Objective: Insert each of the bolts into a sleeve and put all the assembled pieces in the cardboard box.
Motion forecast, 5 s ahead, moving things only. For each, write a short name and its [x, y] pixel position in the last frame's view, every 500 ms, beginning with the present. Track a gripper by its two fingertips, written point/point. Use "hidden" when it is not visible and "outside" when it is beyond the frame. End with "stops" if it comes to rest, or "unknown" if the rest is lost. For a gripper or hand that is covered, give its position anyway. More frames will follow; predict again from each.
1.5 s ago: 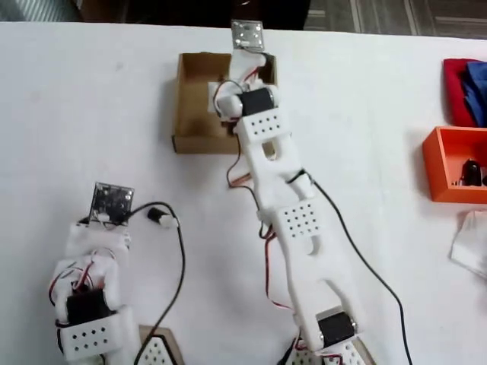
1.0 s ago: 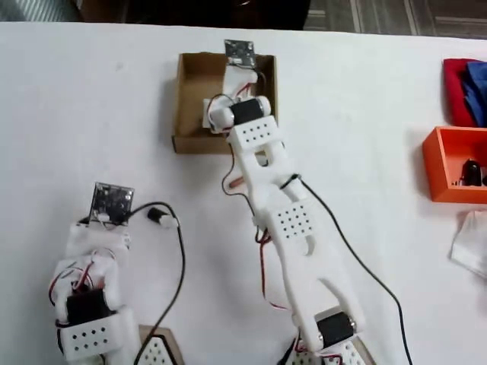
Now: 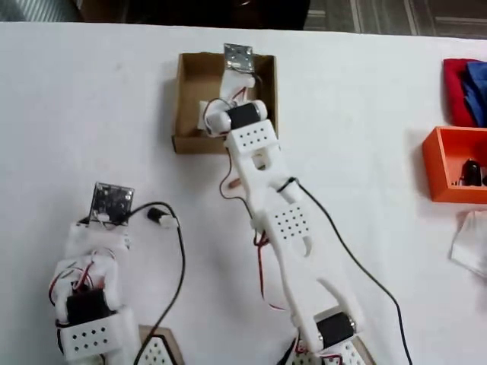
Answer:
black sleeve: [160, 217] [160, 217] [160, 217] hidden hidden hidden hidden hidden [329, 135] [367, 177] [392, 199]
left gripper: [113, 228]/[94, 223] [78, 240]/[62, 242] [43, 252]/[29, 262] [35, 256]/[22, 267] [34, 258]/[21, 269] [32, 260]/[19, 272] [46, 248]/[29, 255] [63, 234]/[42, 233] [103, 213]/[80, 204] [177, 179]/[155, 164] [231, 170]/[211, 153]
right gripper: [211, 117]/[231, 119] [193, 127]/[212, 124] [175, 138]/[193, 128] [167, 162]/[182, 151] [162, 190]/[174, 179] [156, 217]/[165, 206] [176, 183]/[185, 174] [201, 134]/[213, 127] [293, 136]/[309, 130] [358, 181]/[376, 180] [382, 201]/[401, 202]

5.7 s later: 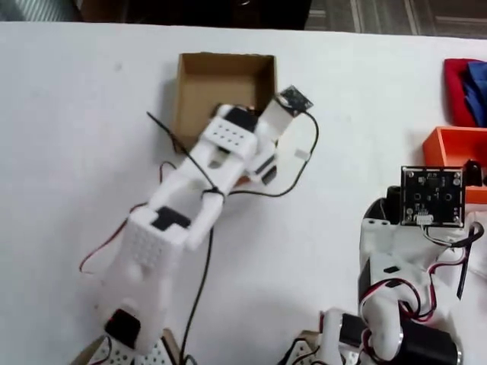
black sleeve: [395, 200] [395, 200] [395, 200] [395, 200] [395, 200] [397, 197] [365, 177] [320, 158] [289, 151] [279, 143] [279, 139]
copper bolt: [253, 174] [253, 174] hidden hidden hidden [234, 151] [224, 129] [207, 108] [207, 95] [240, 90] [262, 90]
left gripper: [255, 182]/[240, 163] [255, 180]/[243, 167] [253, 178]/[245, 168] [253, 176]/[248, 169] [264, 171]/[259, 165] [254, 154]/[249, 149] [230, 126]/[222, 123] [211, 109]/[202, 107] [208, 90]/[198, 87] [241, 80]/[230, 77] [264, 82]/[253, 78]
right gripper: [385, 202]/[405, 202] [385, 202]/[405, 202] [385, 202]/[405, 202] [385, 202]/[405, 202] [385, 202]/[405, 202] [386, 198]/[407, 199] [354, 178]/[375, 179] [310, 160]/[330, 159] [279, 153]/[299, 150] [269, 144]/[288, 141] [269, 139]/[288, 136]

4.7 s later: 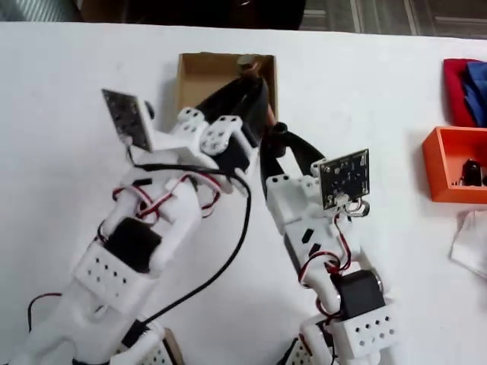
black sleeve: [279, 139] [278, 139] [277, 139] [277, 140] [277, 141] [282, 141] [269, 94] hidden hidden hidden hidden
copper bolt: [259, 90] [264, 90] [269, 97] [274, 115] [276, 133] [283, 137] [269, 91] [225, 65] [213, 76] [209, 95] [207, 106]
left gripper: [261, 81]/[250, 78] [266, 82]/[256, 78] [272, 90]/[261, 87] [278, 111]/[264, 105] [282, 131]/[263, 118] [209, 132]/[185, 124] [136, 199]/[113, 195] [121, 220]/[103, 217] stops
right gripper: [269, 139]/[288, 136] [269, 139]/[288, 135] [269, 139]/[288, 135] [269, 140]/[288, 135] [269, 141]/[288, 136] [273, 138]/[293, 134] [260, 95]/[277, 92] [218, 69]/[233, 67] [206, 79]/[220, 78] [203, 96]/[216, 95] [201, 107]/[214, 106]

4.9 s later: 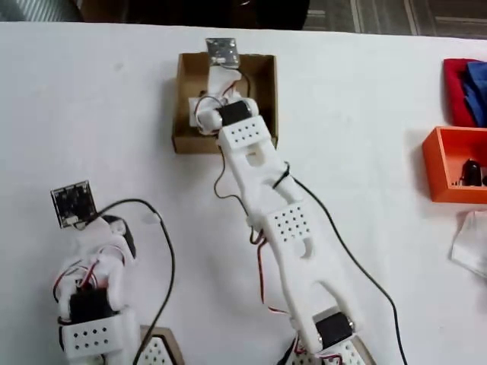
copper bolt: [207, 106] [206, 108] [205, 115] [208, 117] [210, 119] stops
left gripper: [120, 221]/[103, 217] [120, 221]/[103, 217] [120, 221]/[103, 217] [117, 217]/[100, 214] [113, 213]/[96, 210] [113, 210]/[96, 208] [124, 217]/[109, 215] [135, 224]/[123, 221] [140, 236]/[129, 233] [140, 250]/[130, 248] [140, 262]/[132, 261]
right gripper: [201, 106]/[214, 106] [200, 109]/[213, 108] [199, 116]/[213, 115] [208, 104]/[223, 103] [217, 92]/[233, 92] [232, 92]/[249, 93] [273, 144]/[287, 145] [313, 196]/[326, 197] [328, 227]/[339, 228] [325, 244]/[335, 245] [323, 257]/[332, 259]

